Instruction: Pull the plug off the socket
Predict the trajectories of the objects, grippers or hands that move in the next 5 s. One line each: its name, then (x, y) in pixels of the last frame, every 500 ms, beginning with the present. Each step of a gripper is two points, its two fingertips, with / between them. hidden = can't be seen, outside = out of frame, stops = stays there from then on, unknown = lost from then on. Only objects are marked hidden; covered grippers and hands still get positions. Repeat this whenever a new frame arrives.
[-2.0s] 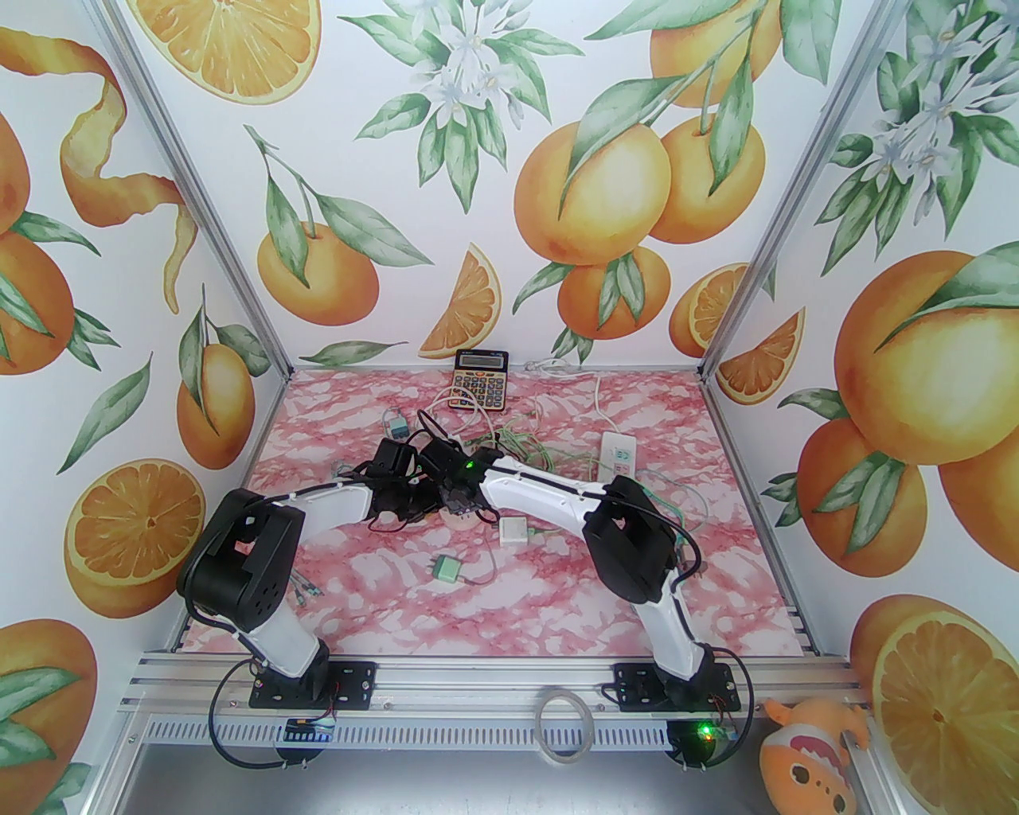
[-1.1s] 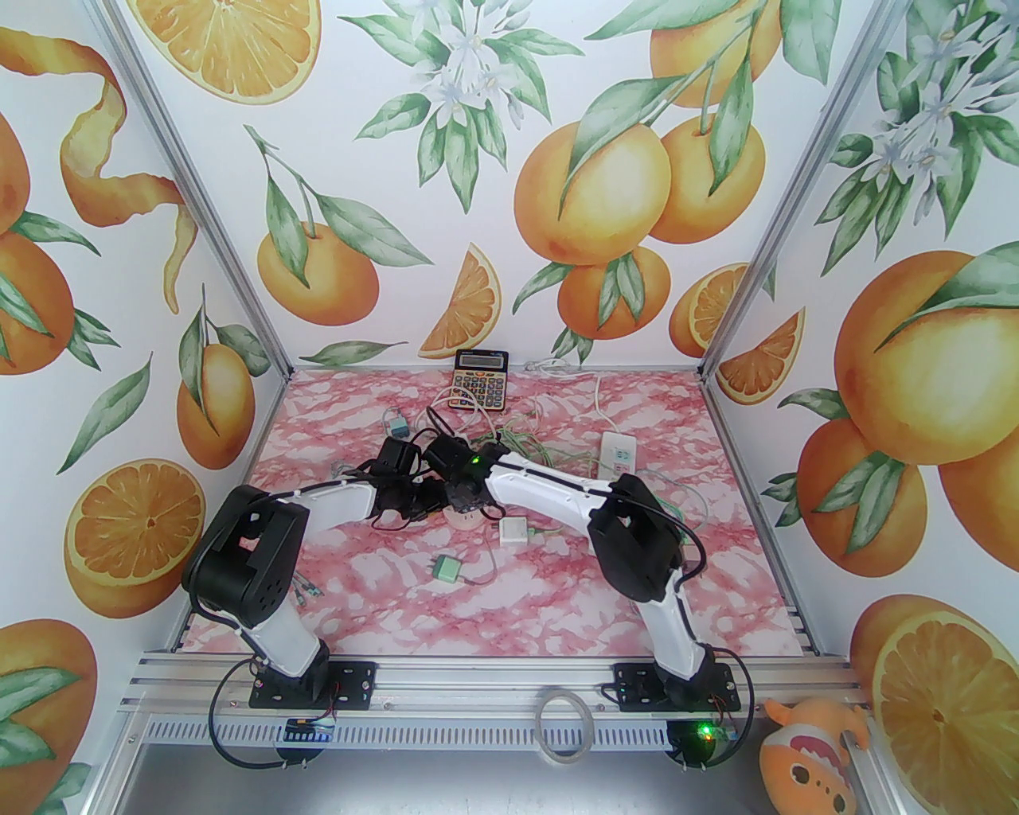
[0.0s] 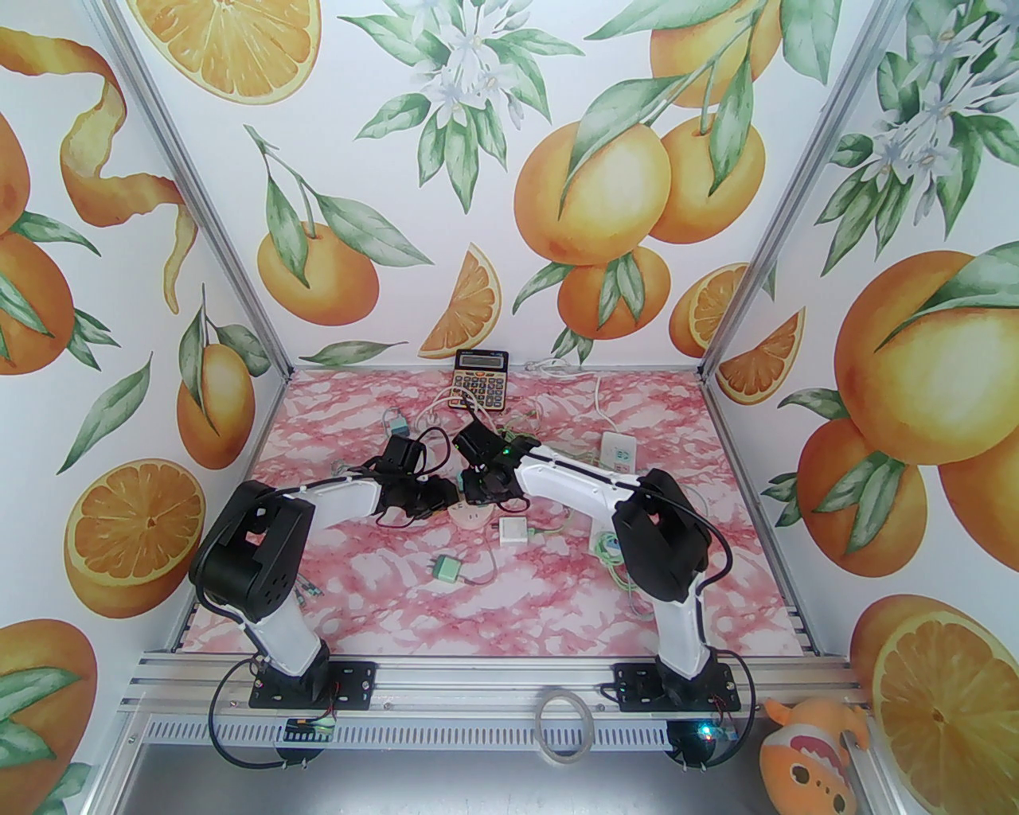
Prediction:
left gripper: (454, 495)/(455, 505) (454, 495)/(455, 505) (454, 495)/(456, 505) (455, 495)/(457, 505) (455, 495)/(457, 505) (457, 495)/(459, 505) (459, 495)/(460, 505) (459, 495)/(460, 505) (459, 495)/(460, 505) (441, 500)/(443, 509) (431, 493)/(432, 503)
right gripper: (478, 490)/(478, 506) (471, 493)/(471, 510) (474, 492)/(474, 508) (477, 490)/(477, 507) (471, 493)/(471, 510) (477, 491)/(477, 508) (479, 491)/(479, 508) (474, 493)/(474, 510) (487, 471)/(487, 487) (511, 451)/(511, 467) (545, 485)/(543, 501)

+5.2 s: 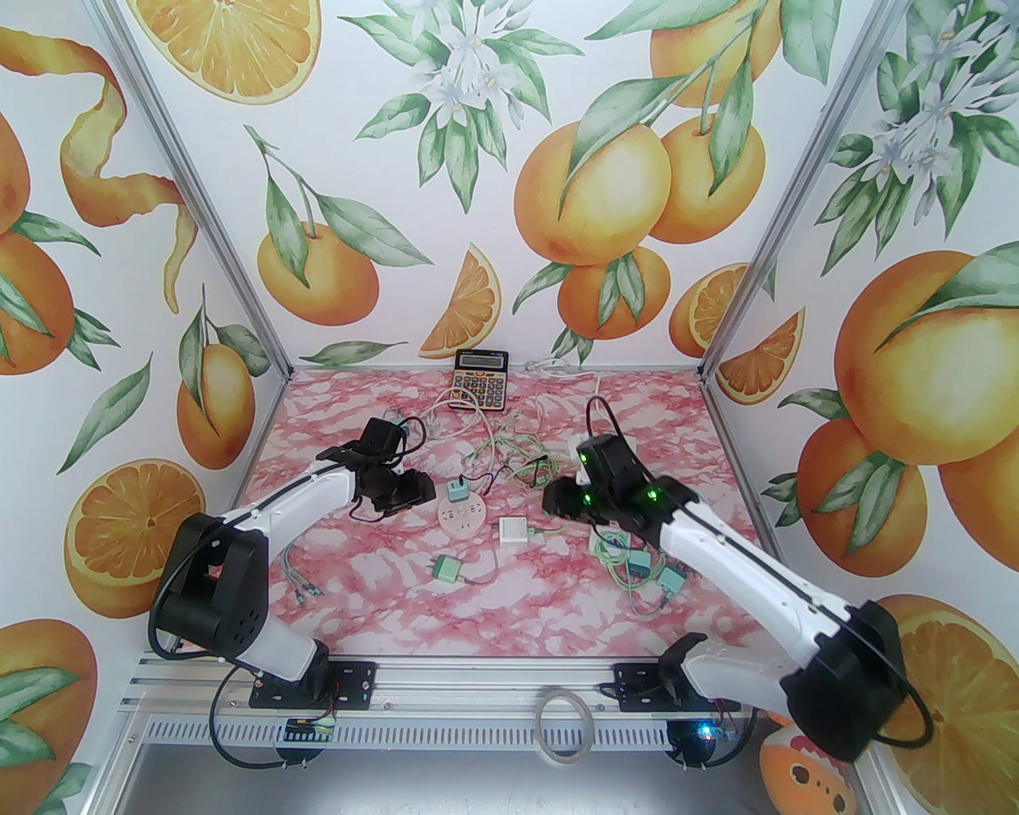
round pink socket: (462, 513) (462, 513) (462, 513) (462, 513) (462, 513) (462, 513) (458, 512) (447, 510) (441, 512) stops
left gripper: (427, 490)/(428, 500) (430, 486)/(431, 496) (433, 482)/(436, 495) (439, 474)/(446, 500) (453, 481)/(455, 506) (462, 482)/(457, 504) (455, 485)/(449, 504) (438, 489)/(433, 507) (430, 493)/(425, 510) stops
right gripper: (559, 500)/(556, 516) (550, 531)/(548, 547) (542, 541)/(540, 559) (530, 500)/(527, 524) (517, 498)/(514, 522) (511, 500)/(509, 524) (502, 498)/(501, 519) (480, 492)/(480, 508) (463, 500)/(463, 511) (452, 507)/(452, 517) (449, 508)/(449, 517)

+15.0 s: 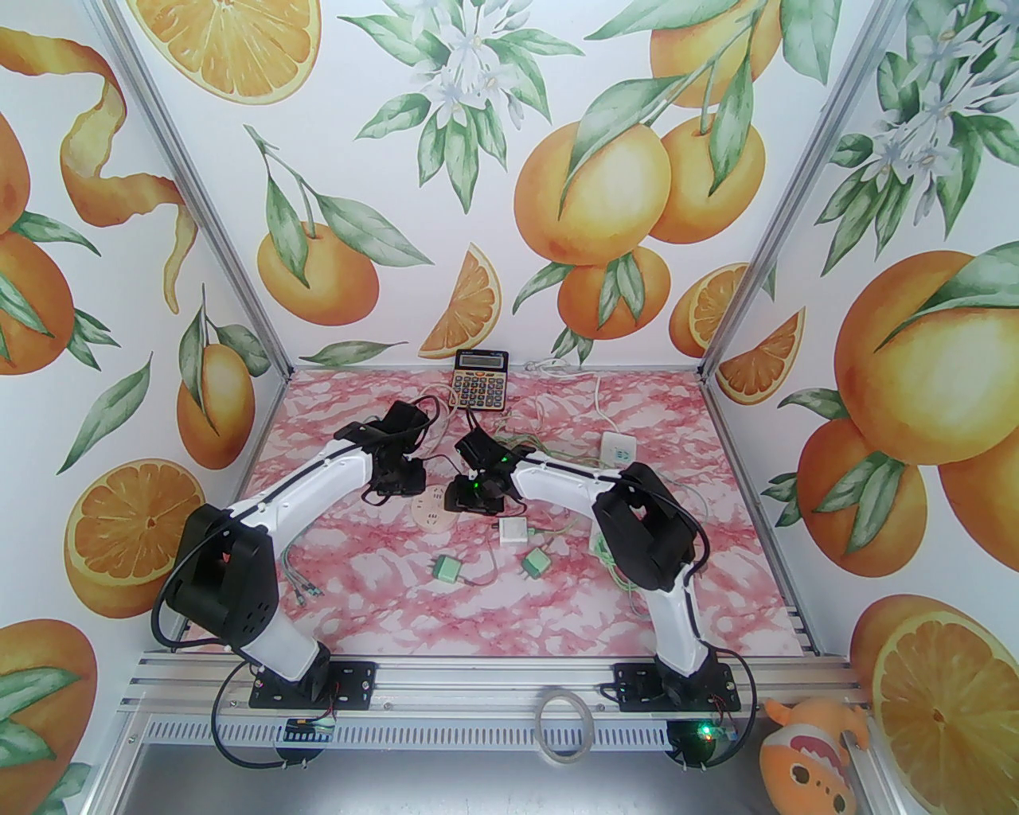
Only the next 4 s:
teal charger plug: hidden hidden (352, 483) (375, 500) (387, 501) stops
left gripper: (411, 479)/(406, 495) (371, 455)/(366, 471) (355, 475)/(350, 491) (379, 489)/(372, 509) (387, 482)/(379, 509) (356, 463)/(358, 480) (326, 445)/(336, 451) (304, 430)/(322, 429) (321, 431)/(339, 431)
right gripper: (446, 501)/(446, 511) (465, 457)/(465, 467) (476, 458)/(476, 468) (478, 463)/(478, 473) (487, 462)/(489, 471) (536, 454)/(544, 460) (585, 447)/(599, 449) (628, 441)/(647, 441) (648, 441)/(667, 442)

